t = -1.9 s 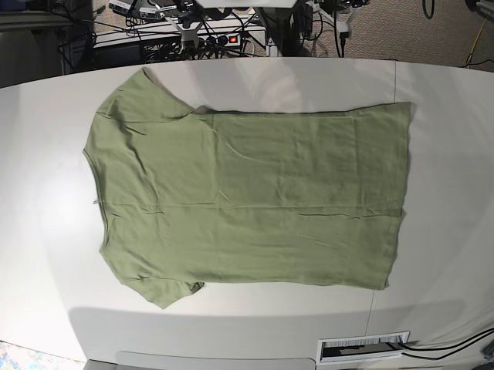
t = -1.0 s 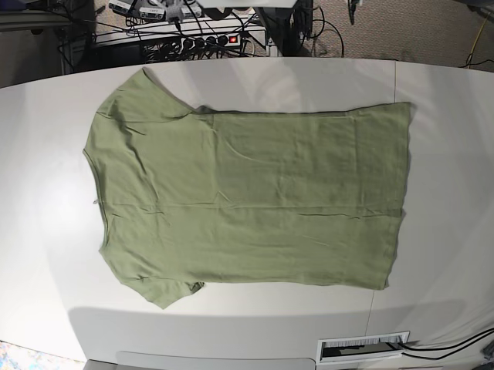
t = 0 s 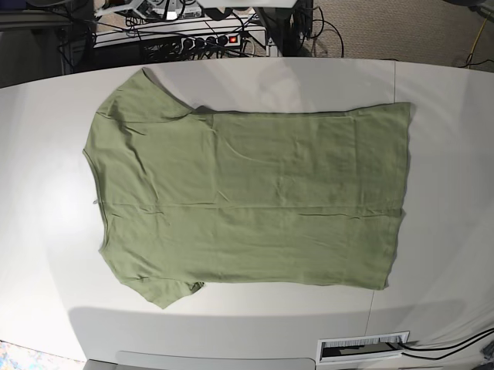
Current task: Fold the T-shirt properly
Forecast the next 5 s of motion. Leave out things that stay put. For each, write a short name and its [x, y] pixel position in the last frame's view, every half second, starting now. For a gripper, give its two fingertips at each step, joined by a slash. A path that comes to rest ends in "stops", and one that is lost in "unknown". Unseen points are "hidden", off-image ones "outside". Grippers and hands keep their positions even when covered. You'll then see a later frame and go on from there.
olive green T-shirt: [241, 196] [241, 196] [241, 196] [241, 196] [241, 196] [241, 196] [241, 196] [246, 189] [249, 185] stops
robot's left gripper: outside [379, 3]/[378, 2] [390, 44]/[390, 43] [376, 85]/[376, 84] [369, 100]/[364, 90] [359, 113]/[356, 103] [357, 126]/[356, 120] [368, 109]/[368, 108] [360, 101]/[360, 100] stops
robot's right gripper: outside [125, 31]/[124, 32] [110, 61]/[110, 61] [99, 99]/[99, 100] [99, 96]/[99, 97] [101, 91]/[93, 101] [101, 91]/[93, 102] [98, 91]/[90, 102] [112, 81]/[104, 92] [109, 65]/[99, 80] [111, 73]/[99, 91]

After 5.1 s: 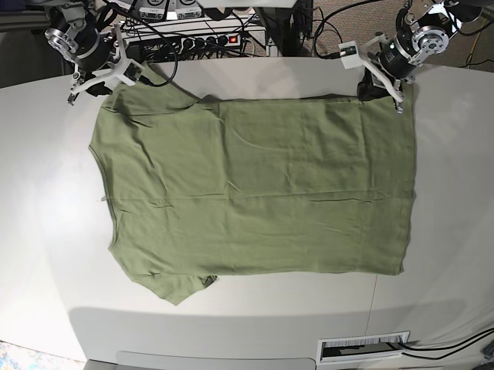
olive green T-shirt: [249, 185] [249, 185] [249, 183] [252, 168] [252, 170] [253, 185] [254, 188] [254, 192] [252, 193] [250, 195] [247, 196]
robot's left gripper: [358, 101]/[358, 100] [358, 101]/[358, 100] [359, 100]/[359, 99] [361, 77]/[361, 76] [372, 94]/[372, 94] [375, 154]/[375, 153] [378, 178]/[378, 177] [374, 184]/[373, 184] [368, 188]/[368, 187] [363, 188]/[362, 187] [362, 191]/[362, 190]
robot's right gripper: [114, 70]/[103, 89] [121, 84]/[113, 98] [121, 74]/[121, 75] [104, 71]/[103, 72] [95, 86]/[95, 86] [95, 116]/[94, 117] [89, 134]/[89, 135] [87, 140]/[86, 141] [85, 150]/[84, 151] [80, 159]/[80, 159] [73, 163]/[72, 164]

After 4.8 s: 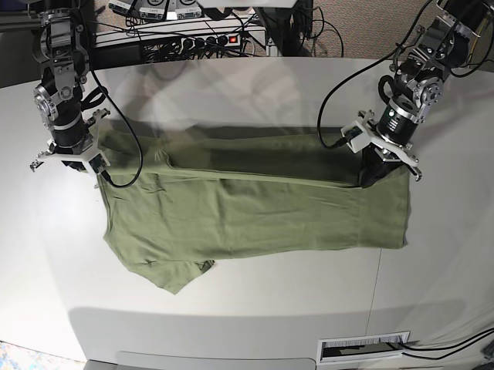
olive green T-shirt: [248, 196] [247, 197] [245, 197] [245, 198] [245, 198] [245, 188] [244, 172] [243, 155] [241, 142] [238, 138] [241, 137]
robot's left gripper: [362, 188]/[361, 187] [366, 193]/[365, 192] [369, 196]/[363, 190] [350, 168]/[349, 167] [356, 169]/[356, 168] [356, 157]/[356, 156] [357, 122]/[357, 121] [347, 89]/[347, 88] [350, 81]/[350, 80] [351, 82]/[350, 82] [352, 88]/[352, 87]
robot's right gripper: [74, 163]/[73, 163] [71, 173]/[70, 173] [77, 170]/[72, 173] [87, 167]/[86, 167] [106, 174]/[106, 174] [107, 155]/[107, 155] [91, 134]/[90, 134] [90, 113]/[90, 114] [88, 99]/[88, 100] [90, 90]/[90, 90] [81, 110]/[81, 110]

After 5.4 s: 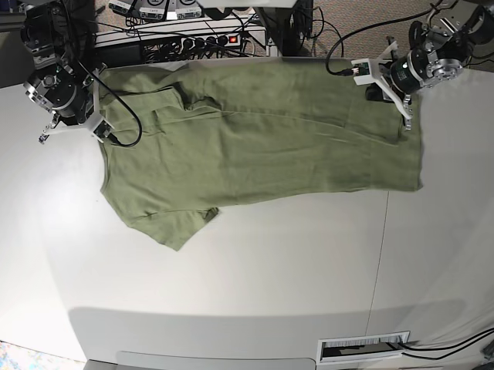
robot's left gripper: [367, 95]/[367, 95] [358, 90]/[358, 89] [389, 149]/[388, 148] [423, 201]/[418, 194] [427, 192]/[419, 183] [413, 186]/[404, 178] [408, 182]/[406, 181] [409, 194]/[408, 193] [400, 177]/[399, 176] stops
robot's right gripper: [81, 112]/[80, 112] [81, 111]/[81, 112] [83, 119]/[82, 119] [92, 134]/[91, 135] [92, 134]/[90, 135] [92, 134]/[90, 136] [91, 136]/[89, 137] [93, 157]/[88, 161] [110, 199]/[98, 205] [134, 217]/[119, 220] [133, 209]/[118, 212]

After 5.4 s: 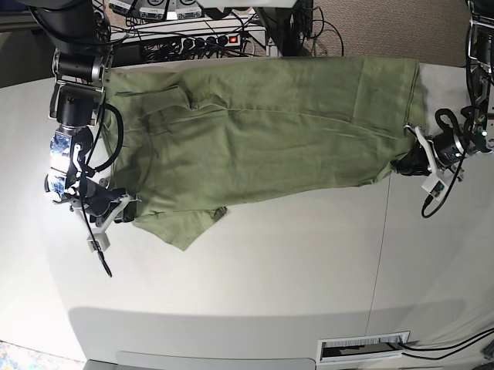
olive green T-shirt: [253, 136] [253, 136] [246, 136] [226, 133] [222, 115] [224, 108] [228, 105] [230, 102] [230, 98] [230, 97] [229, 101]
robot's left gripper: [400, 174]/[399, 173] [400, 174]/[398, 173] [395, 184]/[393, 183] [383, 149]/[382, 148] [399, 125]/[398, 123] [397, 107]/[396, 105] [397, 106]/[396, 104] [398, 105]/[397, 103] [401, 108]/[395, 98] stops
robot's right gripper: [133, 202]/[127, 204] [132, 199]/[131, 199] [105, 212]/[104, 212] [93, 197]/[92, 197] [88, 186]/[87, 186] [83, 159]/[82, 159] [88, 144]/[87, 145] [88, 132]/[87, 132] [89, 125]/[80, 131] [128, 135]/[120, 140] [125, 127]/[124, 127]

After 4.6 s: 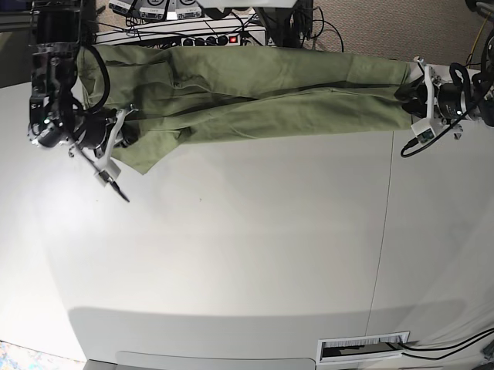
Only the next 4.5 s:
olive green T-shirt: [230, 97] [228, 103] [226, 109] [223, 123] [220, 134] stops
robot's left gripper: [401, 108]/[395, 98] [399, 109]/[394, 99] [399, 118]/[391, 105] [406, 122]/[398, 109] [400, 117]/[392, 104] [388, 117]/[380, 107] [384, 112]/[375, 104] [412, 127]/[402, 122] [395, 111]/[387, 107] [378, 114]/[371, 110]
robot's right gripper: [131, 131]/[128, 133] [124, 126]/[124, 126] [132, 146]/[131, 146] [140, 172]/[140, 172] [123, 176]/[123, 176] stops

